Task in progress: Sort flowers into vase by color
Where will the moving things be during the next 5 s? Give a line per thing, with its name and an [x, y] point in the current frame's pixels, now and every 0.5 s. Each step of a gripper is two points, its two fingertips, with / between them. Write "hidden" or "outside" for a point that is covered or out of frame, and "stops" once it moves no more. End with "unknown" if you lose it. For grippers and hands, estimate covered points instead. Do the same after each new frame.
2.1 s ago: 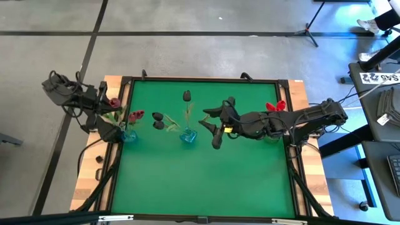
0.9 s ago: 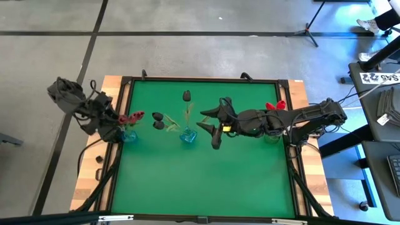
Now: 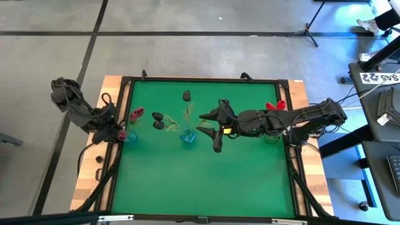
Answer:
dark red tulip with leaves: [115, 128] [113, 126] [108, 124] stops
robot's left gripper: [124, 133]/[124, 137] [123, 127]/[123, 131] [127, 100]/[127, 106] [119, 75]/[122, 80] [124, 84]/[126, 90] [123, 86]/[123, 92] [119, 95]/[117, 104] [140, 108]/[137, 116] [145, 82]/[146, 88] [122, 55]/[124, 60] [124, 70]/[121, 78]
robot's right gripper: [196, 127]/[199, 117] [196, 128]/[199, 117] [195, 126]/[198, 116] [196, 120]/[199, 108] [196, 120]/[199, 108] [206, 109]/[209, 97] [211, 106]/[215, 94] [211, 107]/[215, 95] [211, 109]/[215, 97] [212, 111]/[215, 100] [212, 112]/[215, 101]

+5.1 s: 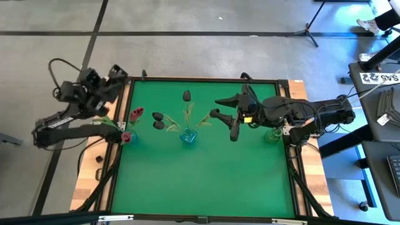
dark red tulip with leaves: [107, 123] [107, 123] [107, 123] [107, 123] [109, 123] [114, 124] [118, 124] [121, 120] [121, 120] [122, 120] [125, 118]
blue glass vase: [129, 136] [129, 136] [129, 136] [129, 136] [130, 137] [133, 138] [139, 141] stops
dark red tulip: [127, 136] [127, 136] [127, 136] [127, 136] [128, 137] [129, 140] [134, 144] stops
dark red tulip: [134, 120] [134, 120] [134, 120] [134, 120] [136, 121] [139, 124] [146, 129] stops
dark red tulip: [132, 123] [132, 123] [132, 123] [132, 123] [133, 124] [136, 127] [142, 131] stops
robot's left gripper: [125, 77]/[121, 84] [120, 114]/[111, 122] [95, 145]/[84, 150] [111, 94]/[107, 101] [112, 73]/[114, 77] [122, 82]/[124, 84] [122, 82]/[125, 84] [111, 72]/[115, 75] [117, 80]/[122, 82] [121, 85]/[126, 86] [124, 89]/[129, 89]
robot's right gripper: [212, 112]/[215, 102] [211, 119]/[214, 108] [212, 121]/[214, 110] [212, 117]/[215, 106] stops

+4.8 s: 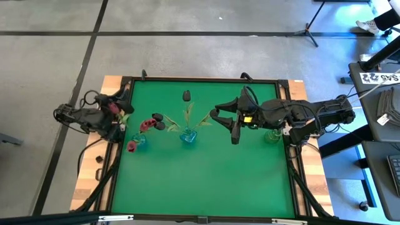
robot's left gripper: [124, 88]/[128, 89] [131, 96]/[135, 96] [135, 98]/[140, 100] [142, 103]/[146, 106] stops
robot's right gripper: [212, 117]/[216, 107] [212, 117]/[216, 107] [212, 118]/[215, 108] [219, 113]/[220, 112] [229, 118]/[229, 117] [245, 114]/[245, 114] [270, 103]/[270, 103] [311, 97]/[311, 97] [307, 113]/[307, 113] [315, 151]/[315, 151] [308, 163]/[308, 163]

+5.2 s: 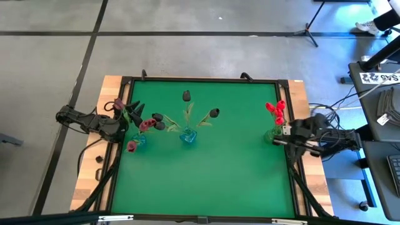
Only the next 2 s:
robot's right gripper: [295, 164]/[295, 164] [284, 164]/[284, 164] stops

